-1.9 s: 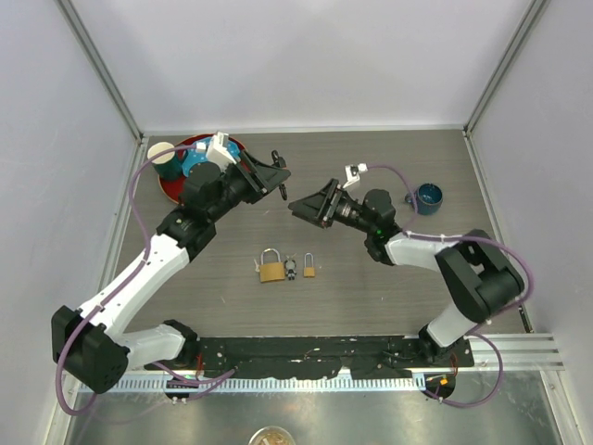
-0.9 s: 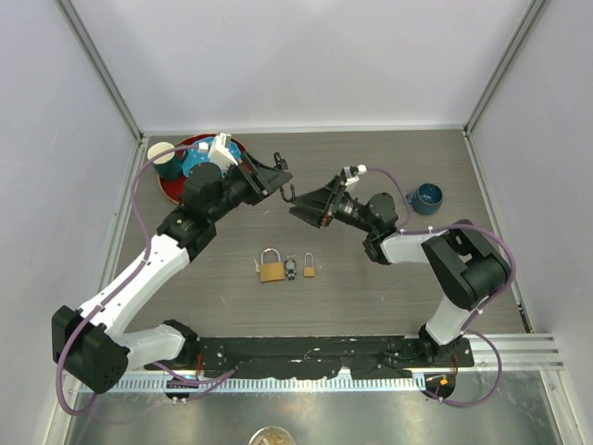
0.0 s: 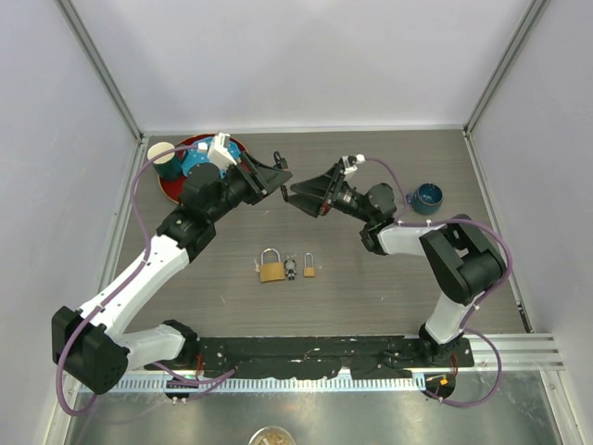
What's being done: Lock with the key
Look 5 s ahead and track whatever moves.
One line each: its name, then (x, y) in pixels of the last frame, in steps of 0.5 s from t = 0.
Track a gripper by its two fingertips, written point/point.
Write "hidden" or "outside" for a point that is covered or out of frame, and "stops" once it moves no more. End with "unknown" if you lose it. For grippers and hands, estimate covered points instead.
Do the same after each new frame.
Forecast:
orange padlock: (283, 183) (283, 183) (283, 181) (284, 181) (284, 188) (289, 196) (294, 199) (299, 212) (300, 225) stops
black-headed keys on a ring: (278, 159) (278, 159) (278, 157) (279, 157) (278, 165) hidden hidden hidden (274, 223) stops
robot's left gripper: (280, 178)/(289, 172) (281, 178)/(289, 172) (281, 175)/(288, 170) (279, 175)/(286, 169) (278, 182)/(286, 177) (273, 189)/(286, 180) (273, 192)/(291, 186) (272, 183)/(293, 199) (278, 194)/(292, 226) (288, 210)/(297, 239) (293, 221)/(297, 233)
robot's right gripper: (291, 186)/(287, 198) (284, 187)/(281, 197) (285, 188)/(284, 190) (287, 187)/(286, 189) (290, 192)/(290, 193) (294, 198)/(295, 199) (301, 198)/(302, 198) (304, 208)/(304, 207) (308, 228)/(309, 227) stops

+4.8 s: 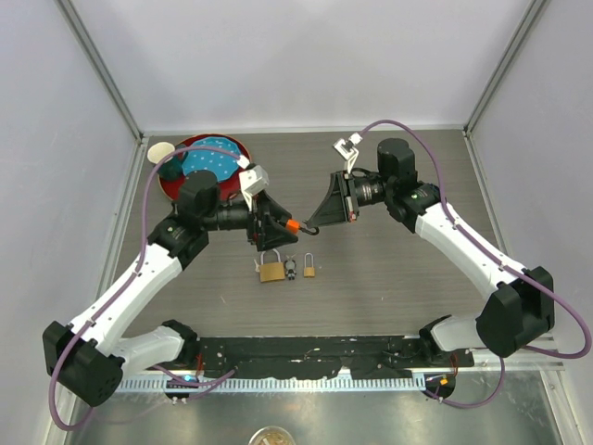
orange padlock: (300, 227) (301, 223) (302, 219) (304, 214) (306, 212) (306, 217) (304, 216) stops
robot's left gripper: (292, 218)/(298, 237) (295, 226)/(296, 235) (296, 222)/(298, 229) (294, 213)/(298, 219) (300, 212)/(304, 216) (300, 213)/(303, 218) (297, 213)/(300, 218) (298, 211)/(301, 215) stops
robot's right gripper: (308, 225)/(307, 224) (308, 221)/(308, 221) (309, 211)/(309, 209) (325, 188)/(334, 180) (316, 200)/(319, 197) (313, 203)/(317, 199) (321, 198)/(330, 188) (319, 213)/(323, 205) (318, 212)/(319, 210) stops

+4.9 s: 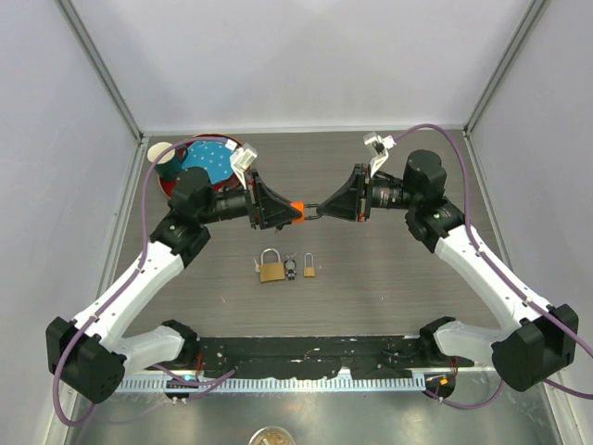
black-headed keys on a ring: (278, 223) (277, 223) (277, 222) (276, 221) (273, 219) (272, 219) (270, 227) (278, 239) (287, 242) stops
robot's left gripper: (299, 208)/(301, 213) (300, 205)/(302, 209) (300, 205)/(302, 210) (301, 203)/(302, 207) (299, 200)/(301, 205) (300, 199)/(301, 203) (298, 207)/(301, 212) (303, 219)/(304, 223) (306, 220)/(308, 224) (303, 221)/(306, 225) (302, 215)/(304, 218)
robot's right gripper: (317, 210)/(317, 208) (316, 209)/(316, 207) (316, 209)/(316, 207) (313, 209)/(314, 207) (310, 206)/(310, 204) (306, 204)/(306, 202) (307, 206)/(307, 204) (304, 201)/(304, 199) (299, 196)/(299, 194) (317, 172)/(326, 161) (314, 177)/(320, 167)

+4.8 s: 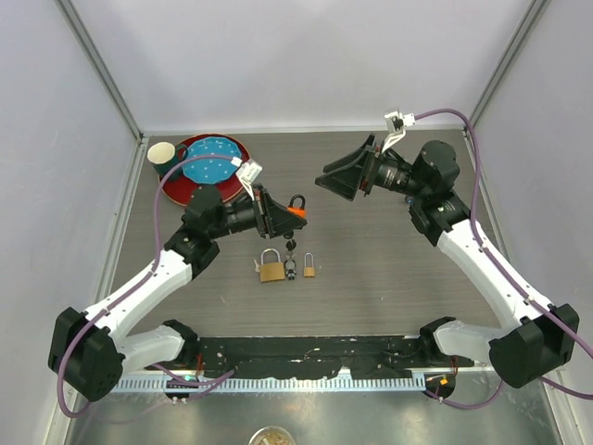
orange padlock: (296, 210) (295, 206) (295, 206) (296, 206) (296, 205) (296, 204) (307, 197) (316, 193) stops
black-headed keys on a ring: (290, 243) (292, 239) (292, 240) (293, 241) (293, 240) (293, 239) (301, 230) (310, 221) stops
robot's left gripper: (302, 217)/(306, 220) (303, 211)/(305, 214) (304, 212)/(306, 215) (304, 211)/(306, 214) (305, 211)/(306, 214) (303, 210)/(305, 214) (296, 206)/(304, 219) (291, 210)/(302, 224) (307, 215)/(315, 227) (317, 222)/(319, 228) (317, 225)/(318, 228)
robot's right gripper: (317, 179)/(324, 168) (301, 183)/(306, 175) (287, 196)/(289, 189) (287, 197)/(288, 194) (288, 197)/(288, 196) (287, 194)/(288, 193) (301, 184)/(301, 183) (311, 179)/(312, 178) stops

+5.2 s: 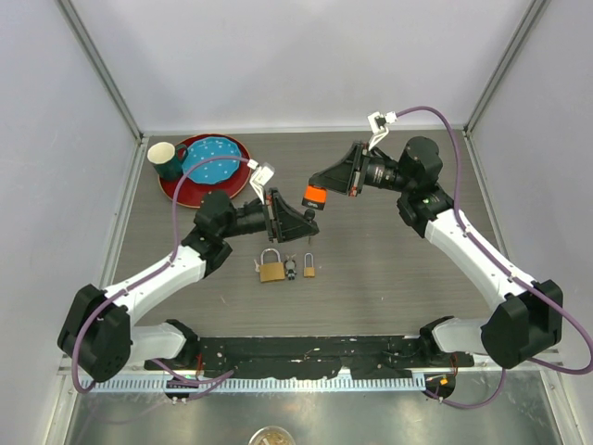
orange padlock: (316, 193) (314, 196) (318, 190) (319, 201) (325, 240) (328, 261) (329, 263) (333, 265) stops
black-headed keys on a ring: (309, 224) (309, 229) (309, 250) (308, 251) (308, 251) (308, 253) (309, 252) (310, 251) (310, 251) (310, 259) (318, 264)
robot's left gripper: (317, 226)/(318, 229) (313, 230)/(314, 233) (313, 249)/(314, 252) (311, 251)/(312, 253) (311, 251)/(313, 254) (312, 253)/(314, 255) (313, 252)/(315, 254) (314, 251)/(316, 253) (314, 251)/(316, 253) (313, 257)/(316, 259) (322, 263)/(326, 265)
robot's right gripper: (311, 179)/(312, 178) (310, 182)/(311, 181) (313, 175)/(313, 175) (314, 185)/(315, 184) (319, 231)/(321, 231) (323, 254)/(325, 254) (324, 255)/(326, 256) (328, 258)/(333, 258) (334, 249)/(347, 249) (334, 245)/(355, 245) (335, 236)/(356, 235)

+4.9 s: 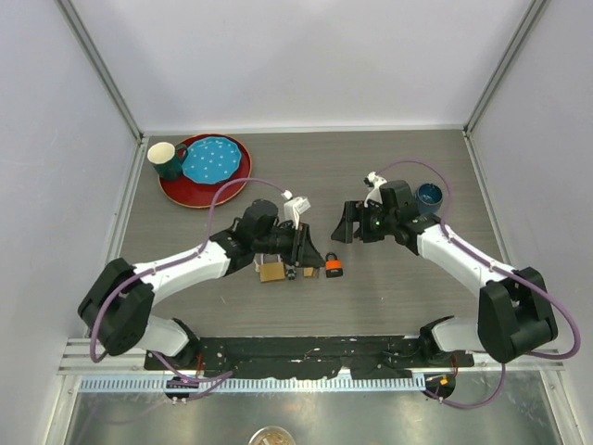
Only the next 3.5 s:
robot's left gripper: (321, 261)/(325, 263) (325, 263)/(329, 264) (319, 258)/(329, 261) (317, 238)/(339, 246) (303, 226)/(327, 233) (287, 219)/(311, 226) (253, 214)/(282, 223) (215, 217)/(249, 219)
robot's right gripper: (333, 237)/(355, 235) (339, 236)/(361, 235) (339, 237)/(361, 236) (338, 235)/(361, 234) (337, 234)/(361, 233) (336, 232)/(360, 231) (336, 230)/(360, 229) (341, 224)/(367, 224)

